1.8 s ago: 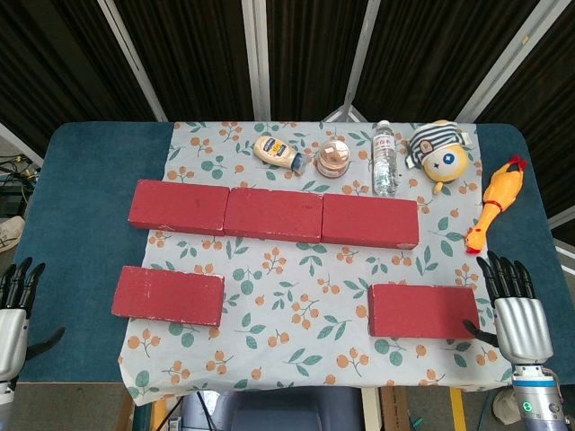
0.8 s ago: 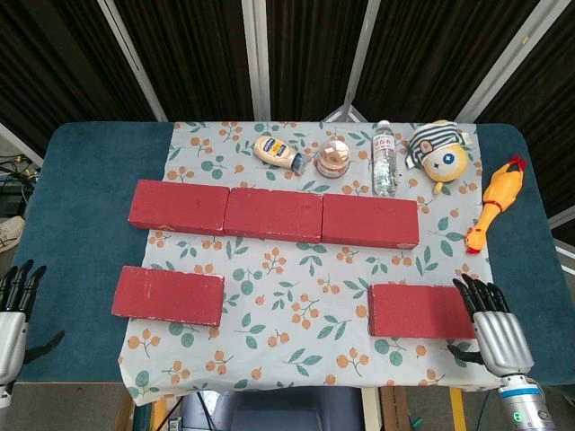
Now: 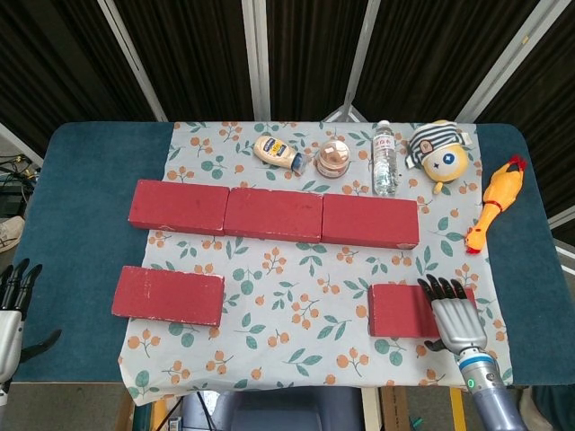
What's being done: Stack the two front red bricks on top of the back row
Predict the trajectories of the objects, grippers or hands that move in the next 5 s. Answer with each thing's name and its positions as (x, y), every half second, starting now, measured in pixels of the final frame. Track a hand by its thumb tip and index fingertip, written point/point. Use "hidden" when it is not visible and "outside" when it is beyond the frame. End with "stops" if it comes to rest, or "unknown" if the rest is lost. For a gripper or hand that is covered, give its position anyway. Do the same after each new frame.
red brick: (423, 312) (423, 310) (423, 310) (421, 300) (408, 256) (363, 211) (335, 204) (323, 208) (321, 210) stops
left robot hand: (60, 330)/(41, 265) (61, 329)/(41, 264) (61, 328)/(41, 263) (60, 328)/(39, 263) (55, 323)/(33, 259) (58, 316)/(39, 253) (59, 312)/(40, 249) (57, 311)/(38, 248) stops
right robot hand: (425, 342)/(418, 279) (421, 338)/(413, 276) (419, 337)/(410, 276) (416, 329)/(408, 270) (402, 286)/(393, 225) (356, 238)/(350, 178) (327, 229)/(326, 172) (314, 231)/(314, 176) (312, 233)/(310, 178) stops

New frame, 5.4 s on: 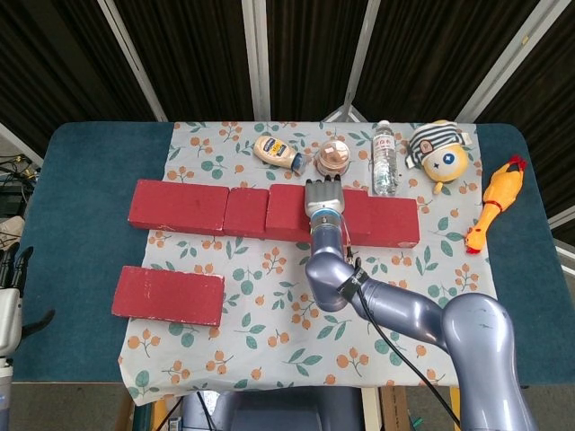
left robot hand: (54, 311)/(32, 247) (53, 311)/(31, 247) (52, 311)/(30, 247) (52, 310)/(30, 247) (52, 310)/(30, 247) (53, 310)/(32, 246) (69, 311)/(52, 248) (87, 320)/(83, 254) (95, 318)/(108, 252) (128, 321)/(150, 261) (153, 321)/(175, 264)
right robot hand: (311, 234)/(308, 181) (311, 234)/(308, 178) (311, 233)/(307, 175) (311, 233)/(307, 175) (311, 233)/(307, 176) (314, 229)/(309, 169) (363, 251)/(358, 179) (436, 290)/(453, 218) (464, 325)/(485, 260) stops

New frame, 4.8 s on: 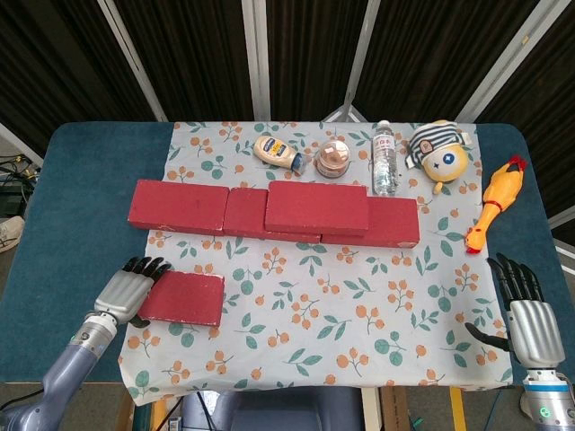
red brick: (169, 295) (171, 292) (172, 291) (171, 291) (173, 272) (182, 224) (189, 189) (203, 189) (205, 195) (211, 196) (215, 199)
left robot hand: (149, 322)/(171, 265) (157, 319)/(180, 262) (160, 321)/(185, 262) (161, 318)/(186, 261) (162, 300)/(186, 242) (170, 254)/(197, 193) (177, 215)/(204, 159) (188, 212)/(217, 160) (190, 218)/(219, 167) (195, 219)/(224, 169) (199, 221)/(229, 171)
right robot hand: (465, 323)/(487, 259) (464, 324)/(485, 259) (465, 324)/(487, 259) (465, 324)/(487, 259) (465, 323)/(488, 259) (471, 320)/(494, 256) (478, 316)/(504, 255) (483, 312)/(511, 253) (486, 311)/(516, 252) (488, 311)/(520, 251) (490, 311)/(522, 251)

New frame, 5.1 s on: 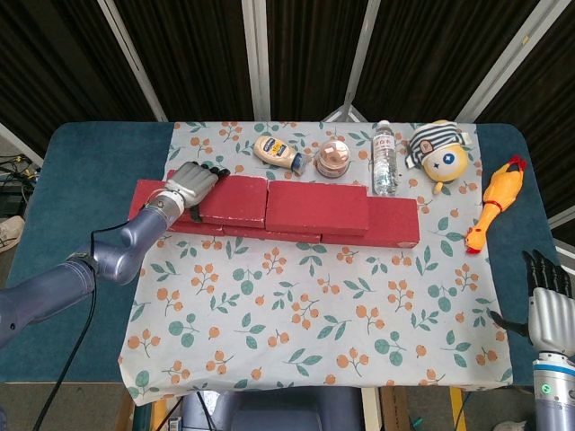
robot's left hand: (207, 208) (209, 209) (209, 211) (210, 210) (210, 211) (212, 211) (212, 212) (216, 208) (216, 204) stops

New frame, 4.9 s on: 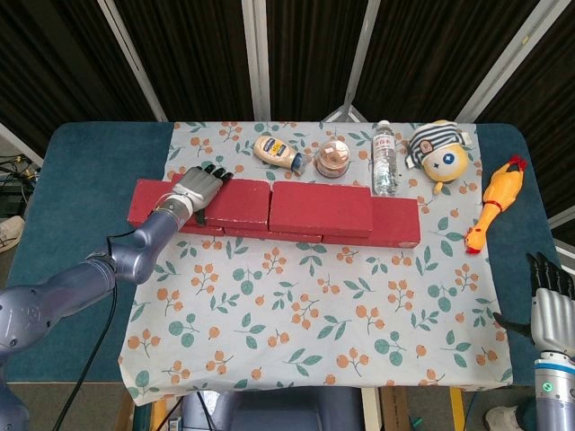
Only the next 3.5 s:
left robot hand: (204, 224)/(233, 175) (206, 224)/(234, 174) (209, 226)/(237, 175) (203, 222)/(231, 171) (183, 222)/(209, 168) (150, 230)/(168, 172) (114, 268)/(118, 205) (100, 298)/(95, 236)
right robot hand: (493, 312)/(526, 253) (494, 313)/(527, 254) (494, 313)/(527, 254) (495, 314)/(528, 255) (493, 315)/(526, 256) (488, 316)/(519, 256) (483, 315)/(510, 254) (482, 316)/(509, 254)

